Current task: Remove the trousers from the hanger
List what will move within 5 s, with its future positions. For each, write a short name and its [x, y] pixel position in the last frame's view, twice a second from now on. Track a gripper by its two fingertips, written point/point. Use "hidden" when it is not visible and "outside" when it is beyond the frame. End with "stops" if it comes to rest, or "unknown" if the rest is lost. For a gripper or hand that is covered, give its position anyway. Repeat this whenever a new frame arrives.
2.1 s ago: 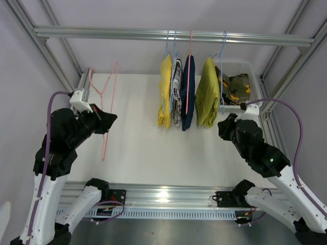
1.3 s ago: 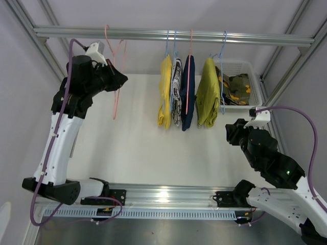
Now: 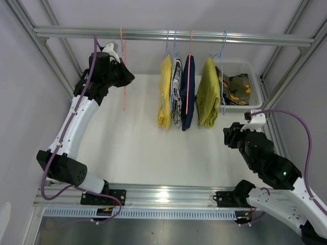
blue wire hanger: [166, 70] [166, 70] [166, 70] [166, 70] [166, 70] [166, 70] [167, 70] [167, 70] [167, 69] [162, 70] [159, 69]
robot's left gripper: [134, 77]/[134, 77] [120, 87]/[133, 84] [130, 73]/[142, 74] [146, 74]/[153, 74] [157, 73]/[162, 73] [165, 75]/[168, 75] [172, 78]/[175, 78] [177, 78]/[178, 78] [177, 78]/[177, 78] [171, 76]/[171, 76] [167, 74]/[167, 74]
robot's right gripper: [224, 128]/[232, 128] [222, 131]/[233, 130] [223, 131]/[235, 131] [222, 132]/[235, 131] [222, 132]/[235, 131] stops

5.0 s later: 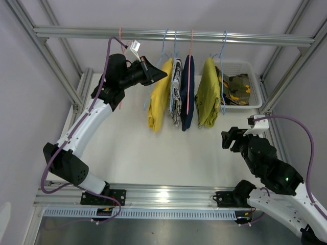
blue wire hanger: [159, 69] [159, 69] [159, 68] [159, 67] [158, 67] [154, 64] [151, 63] [138, 64] [131, 86] [130, 100] [131, 106]
yellow trousers: [160, 95] [160, 94] [159, 94] [159, 94] [157, 94] [155, 94] [153, 94] [146, 93] [136, 112] [137, 120] [143, 122]
robot's left gripper: [167, 74]/[167, 74] [166, 73]/[166, 73] [166, 70]/[166, 70] [166, 67]/[166, 67] [163, 66]/[163, 66] [159, 65]/[159, 65] [157, 62]/[157, 62] [143, 62]/[143, 62] [136, 88]/[136, 88] [130, 98]/[130, 98] [133, 104]/[133, 104]
robot's right gripper: [223, 132]/[238, 131] [223, 132]/[238, 131] [223, 132]/[238, 131] [223, 132]/[238, 131] [223, 132]/[238, 131] [223, 132]/[238, 131] [223, 132]/[239, 131] [223, 132]/[239, 132] [222, 131]/[237, 131] [212, 128]/[227, 125] [177, 144]/[191, 135]

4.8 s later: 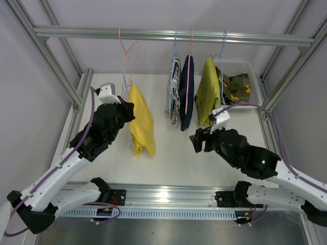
robot's right gripper: [191, 136]/[205, 130] [163, 150]/[177, 140] [145, 146]/[159, 136] [137, 140]/[151, 130] [140, 135]/[155, 126] [146, 133]/[161, 124] [147, 134]/[162, 126] [146, 134]/[160, 126] [142, 132]/[157, 124] [142, 130]/[156, 122] [141, 124]/[150, 119]

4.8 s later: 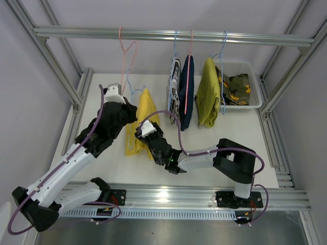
blue wire hanger: [135, 108] [136, 108] [136, 108] [137, 108] [139, 107] [141, 106] [143, 103] [144, 102] [142, 103] stops
yellow trousers: [144, 126] [144, 127] [144, 126] [144, 127] [146, 129] [148, 132] [150, 128] [161, 114] [189, 116] [215, 119] [237, 123]
robot's right gripper: [142, 125]/[151, 120] [143, 123]/[146, 121] [145, 122]/[146, 121] [147, 122]/[148, 121] [148, 122]/[149, 121] [147, 121]/[149, 120] [152, 114]/[154, 113] [169, 94]/[171, 93] [204, 89]/[207, 89] [237, 94]/[240, 94] [269, 97]/[271, 98]

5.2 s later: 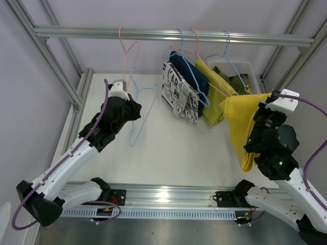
yellow trousers: [247, 125] [244, 122] [248, 127] [249, 123] [251, 120] [250, 110] [244, 102] [242, 104] [242, 99] [242, 90] [241, 84]
robot's right gripper: [275, 98]/[277, 99] [273, 97]/[275, 97] [277, 100]/[279, 101] [280, 98]/[282, 99] [288, 100]/[289, 101] [275, 86]/[276, 87] [263, 75]/[264, 76] [245, 80]/[247, 81] [239, 74]/[240, 74] [239, 69]/[240, 70] [235, 63]/[236, 63]

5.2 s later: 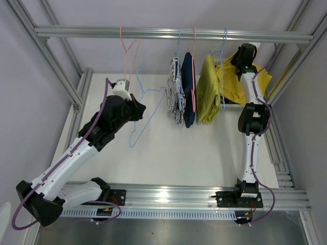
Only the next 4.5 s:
blue wire hanger: [146, 105] [146, 105] [147, 105] [147, 105] [146, 104] [146, 104] [146, 104] [146, 104] [140, 100] [136, 89]
yellow trousers: [241, 81] [240, 82] [239, 83] [238, 84] [237, 85] [237, 86] stops
robot's left gripper: [145, 107]/[145, 107] [145, 107]/[145, 107] [146, 107]/[146, 107] [146, 107]/[146, 107] [145, 106]/[145, 106] [145, 106]/[145, 106] [145, 106]/[145, 106] [145, 106]/[145, 106] [141, 102]/[141, 102] [136, 94]/[136, 94]
robot's right gripper: [235, 58]/[236, 59] [224, 56]/[235, 62] [227, 55]/[230, 56] [226, 84]/[228, 85] [224, 88]/[228, 89] [224, 88]/[230, 91] [239, 84]/[245, 87] [236, 91]/[242, 95] [233, 85]/[242, 90] [233, 108]/[238, 110]

